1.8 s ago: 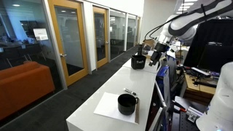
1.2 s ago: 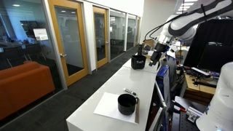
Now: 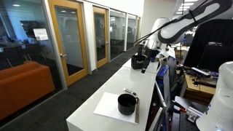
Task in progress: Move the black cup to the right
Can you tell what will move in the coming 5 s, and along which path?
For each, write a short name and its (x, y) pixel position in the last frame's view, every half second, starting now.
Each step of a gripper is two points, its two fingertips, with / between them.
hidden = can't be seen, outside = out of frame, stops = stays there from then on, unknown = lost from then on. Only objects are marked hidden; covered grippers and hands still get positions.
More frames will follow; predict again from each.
black cup: (127, 104) (127, 104) (127, 104) (127, 104) (127, 104) (127, 104) (127, 104) (129, 105) (129, 102) (126, 91) (127, 81)
gripper: (144, 69)/(143, 72) (142, 77)/(142, 82) (134, 78)/(133, 84) (132, 78)/(130, 84) (132, 84)/(132, 91) (133, 92)/(133, 100) (133, 98)/(133, 105) (132, 102)/(133, 105) (128, 98)/(128, 98) (127, 86)/(127, 86) (128, 78)/(128, 78)

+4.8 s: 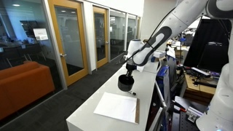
black cup: (126, 83) (128, 79) (131, 74) (136, 74) (141, 76) (140, 81) (139, 83) (140, 82) (141, 84) stops
gripper: (128, 80)/(128, 80) (130, 76)/(130, 77) (133, 73)/(133, 73) (140, 72)/(140, 72) (146, 76)/(146, 76) (143, 82)/(143, 82) (143, 82)/(143, 82) (145, 81)/(144, 82) (146, 84)/(144, 85) (145, 83)/(141, 85) (139, 73)/(133, 76)

